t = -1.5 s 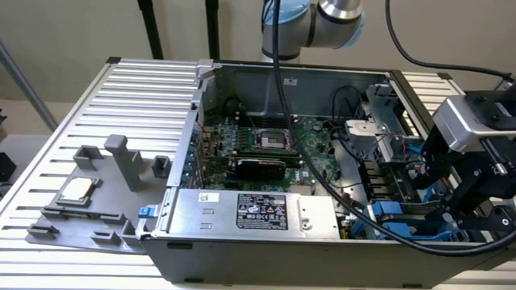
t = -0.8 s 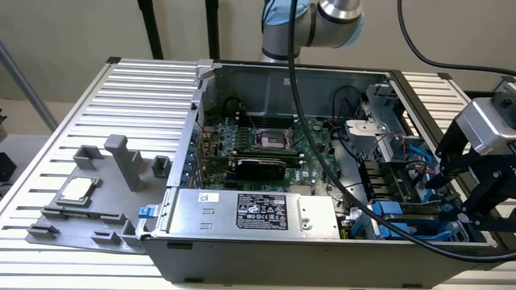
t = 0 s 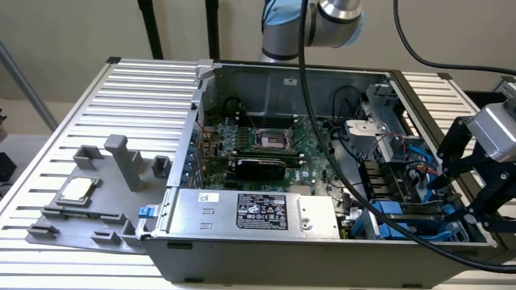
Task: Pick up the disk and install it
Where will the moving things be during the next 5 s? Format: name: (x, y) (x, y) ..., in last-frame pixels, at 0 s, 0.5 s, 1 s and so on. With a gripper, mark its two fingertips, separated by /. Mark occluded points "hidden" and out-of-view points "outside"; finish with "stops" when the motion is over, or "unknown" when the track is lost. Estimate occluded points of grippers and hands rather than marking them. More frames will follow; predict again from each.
gripper: (438, 187)/(455, 216) (435, 187)/(455, 216) (436, 187)/(456, 215) (438, 187)/(461, 215) (441, 187)/(463, 213) (442, 190)/(461, 210) (446, 194)/(456, 205) (448, 196)/(454, 202) (446, 197)/(450, 201) (439, 197)/(443, 201) (434, 197)/(438, 201)

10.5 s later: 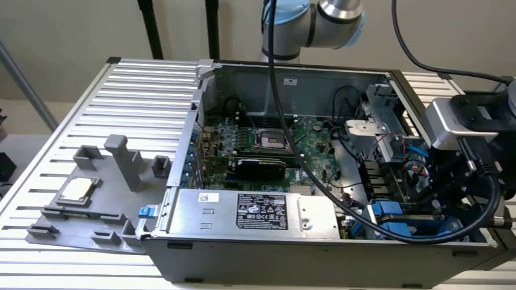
gripper: (426, 199)/(428, 203) (426, 199)/(427, 203) (426, 199)/(427, 203) (425, 200)/(427, 204) (424, 201)/(426, 206) (423, 201)/(425, 206) (424, 196)/(428, 206) (414, 195)/(418, 205) stops

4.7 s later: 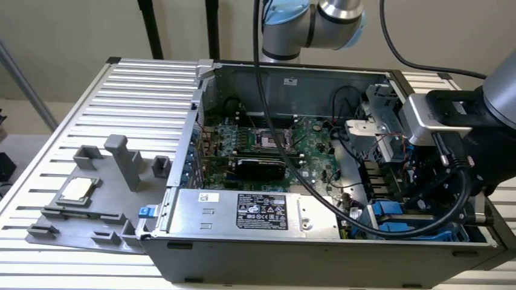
gripper: (411, 195)/(415, 205) (411, 195)/(415, 205) (412, 194)/(415, 204) (417, 182)/(421, 192) (422, 171)/(426, 181) (429, 168)/(433, 177) (431, 162)/(436, 175) (432, 160)/(438, 175) (434, 162)/(441, 176) stops

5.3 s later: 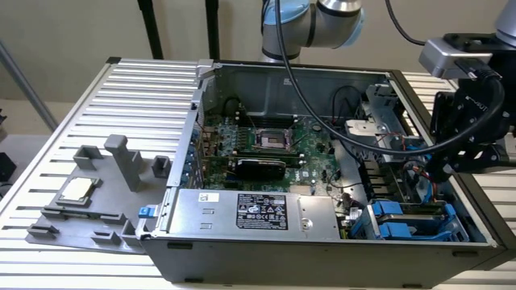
gripper: (434, 168)/(441, 179) (436, 172)/(440, 179) (436, 174)/(439, 178) (428, 174)/(430, 178) (427, 174)/(429, 177) (416, 174)/(419, 178) (413, 179)/(415, 183) (414, 186)/(416, 190) (415, 191)/(417, 195) (418, 193)/(420, 197) (419, 194)/(421, 198)

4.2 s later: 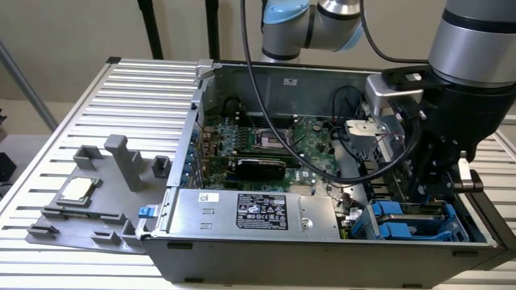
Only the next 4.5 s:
gripper: (417, 192)/(419, 196) (419, 194)/(421, 198) (419, 194)/(421, 198) (418, 196)/(420, 200) (417, 197)/(419, 201) (416, 197)/(417, 201) (415, 200)/(417, 204) (414, 200)/(416, 205) (413, 193)/(418, 206) (405, 191)/(411, 204)

